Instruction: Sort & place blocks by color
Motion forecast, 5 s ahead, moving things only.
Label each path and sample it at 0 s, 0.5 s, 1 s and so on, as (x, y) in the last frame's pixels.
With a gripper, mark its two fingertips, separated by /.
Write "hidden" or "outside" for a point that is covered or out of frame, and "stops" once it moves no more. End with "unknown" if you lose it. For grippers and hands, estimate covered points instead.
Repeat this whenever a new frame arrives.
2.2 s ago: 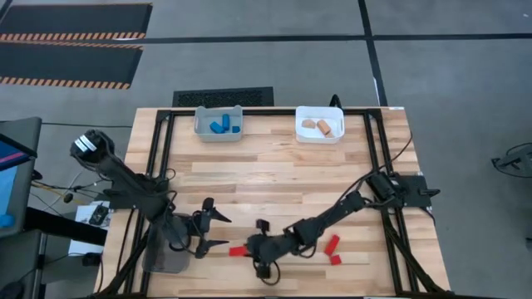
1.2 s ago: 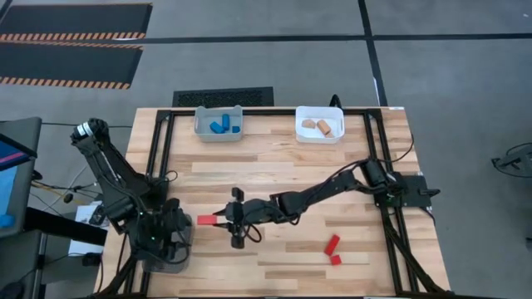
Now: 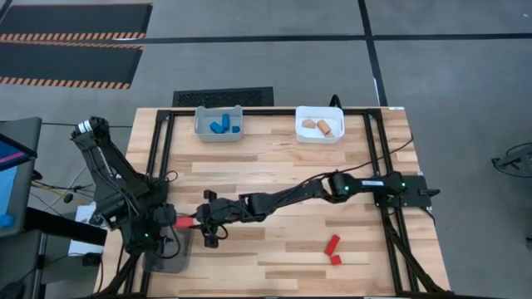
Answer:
long red block: (184, 223) (182, 230) (182, 225) (182, 221) (181, 224) (174, 236) (167, 238) hidden hidden (166, 238) (166, 238)
robot's left gripper: (175, 220)/(175, 239) (178, 217)/(179, 235) (179, 216)/(179, 235) (179, 216)/(180, 234) (179, 216)/(180, 234) (180, 215)/(181, 233) (189, 212)/(192, 230) (208, 219)/(211, 237) (216, 223)/(220, 242) (232, 211)/(237, 229) (255, 204)/(256, 223)
robot's right gripper: (189, 227)/(189, 220) (187, 237)/(187, 230) (188, 229)/(187, 221) (187, 223)/(186, 215) (188, 223)/(186, 212) (189, 223)/(187, 210) (208, 230)/(206, 222) (240, 236)/(240, 236) (243, 229)/(243, 229) (268, 227)/(268, 227) (312, 229)/(312, 228)

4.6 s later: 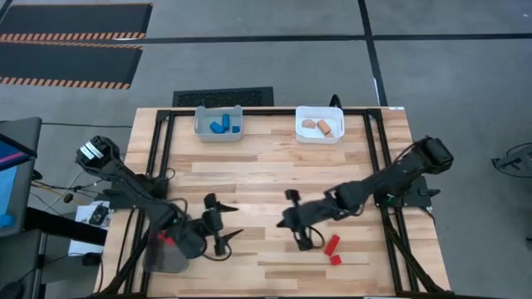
small red cube: (336, 260) (336, 260) (336, 260) hidden hidden hidden hidden hidden hidden hidden (308, 258)
robot's left gripper: (238, 210)/(243, 229) (257, 203)/(258, 222) (267, 207)/(266, 226) (270, 211)/(269, 230) (270, 208)/(270, 227) (271, 207)/(271, 226) (271, 207)/(271, 226) (271, 207)/(271, 226) (254, 199)/(256, 218) (248, 201)/(252, 220) (259, 220)/(260, 239)
robot's right gripper: (276, 227)/(276, 227) (320, 229)/(320, 228) (339, 243)/(338, 234) (342, 259)/(342, 245) (340, 266)/(339, 251) (334, 266)/(333, 254) (334, 266)/(334, 253) (335, 266)/(334, 253) (334, 267)/(333, 255) (334, 264)/(333, 254) (323, 266)/(322, 257)

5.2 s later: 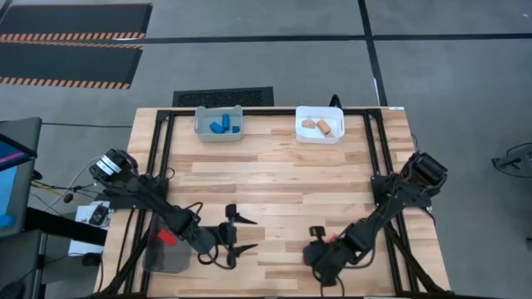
small red cube: (308, 258) (273, 247) (247, 238) (217, 238) (200, 236) (193, 229) (185, 222) (185, 221) (187, 223) (188, 223) (186, 229)
robot's left gripper: (258, 223)/(258, 243) (254, 232)/(253, 252) (244, 226)/(246, 246) (212, 226)/(211, 246) (189, 229)/(187, 248) (166, 220)/(165, 240) (170, 211)/(168, 231) (178, 205)/(176, 225) stops
robot's right gripper: (308, 265)/(306, 257) (274, 252)/(273, 243) (252, 240)/(253, 231) (216, 243)/(215, 235) (194, 244)/(193, 236) (187, 229)/(186, 220) (184, 223)/(185, 214) (185, 225)/(185, 215) (187, 228)/(187, 218) stops

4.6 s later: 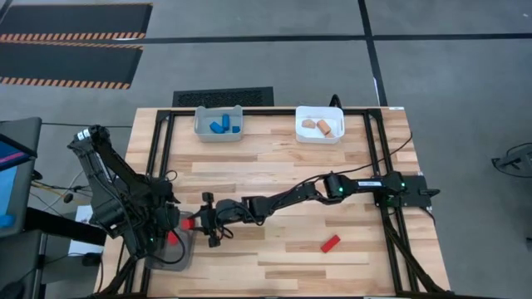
small red cube: (188, 223) (186, 230) (184, 238) (184, 238) (184, 238) (184, 238) (184, 238) hidden hidden hidden hidden
long red block: (330, 243) (330, 243) (330, 243) hidden hidden hidden hidden hidden hidden (244, 235) (239, 231)
robot's left gripper: (180, 203)/(178, 223) (180, 203)/(178, 223) (183, 208)/(182, 228) (199, 216)/(200, 236) (212, 215)/(215, 235) (219, 213)/(221, 232) (223, 211)/(225, 230) (223, 212)/(225, 231) (236, 225)/(236, 245) (245, 222)/(246, 242) (244, 221)/(245, 239)
robot's right gripper: (189, 228)/(188, 218) (189, 229)/(188, 216) (209, 236)/(208, 227) (253, 235)/(253, 226) (321, 244)/(320, 234) (339, 243)/(338, 228) (335, 245)/(334, 235) (312, 246)/(312, 240) (261, 240)/(261, 233) (246, 238)/(246, 231) (246, 234)/(247, 228)

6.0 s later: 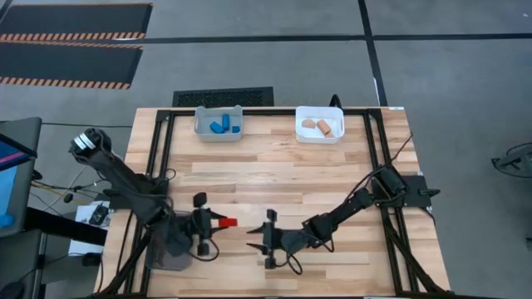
long red block: (228, 223) (197, 235) (167, 248) hidden (178, 259) stops
robot's left gripper: (228, 220)/(228, 225) (199, 223)/(199, 229) (171, 244)/(171, 249) (167, 249)/(167, 254) (171, 244)/(171, 253) (172, 231)/(171, 249) (204, 208)/(202, 227) (241, 183)/(238, 199) (244, 145)/(245, 161) (215, 138)/(220, 153) (204, 141)/(207, 151)
robot's right gripper: (245, 241)/(246, 230) (247, 236)/(249, 226) (248, 234)/(251, 225) (248, 234)/(251, 225) (250, 234)/(252, 225) (250, 232)/(252, 223) (265, 212)/(266, 203) (269, 201)/(269, 191) (299, 161)/(299, 152) (318, 161)/(317, 153) (342, 164)/(342, 161)

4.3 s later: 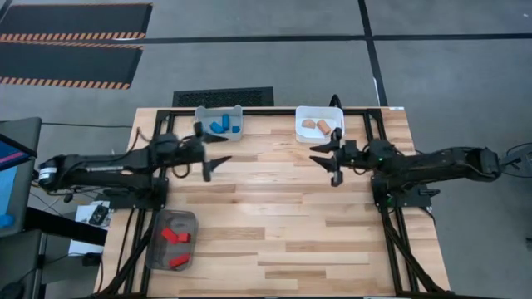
robot's left gripper: (229, 139)/(232, 155) (202, 134)/(207, 149) (206, 147)/(206, 148) (206, 148)/(206, 149) (207, 150)/(207, 151) (208, 155)/(208, 156) (208, 161)/(208, 162) (206, 160)/(206, 161) (209, 163)/(209, 164) stops
robot's right gripper: (309, 156)/(309, 147) (336, 160)/(336, 156) (346, 170)/(345, 170) (340, 174)/(340, 173) (339, 174)/(339, 173) (334, 176)/(334, 176) stops

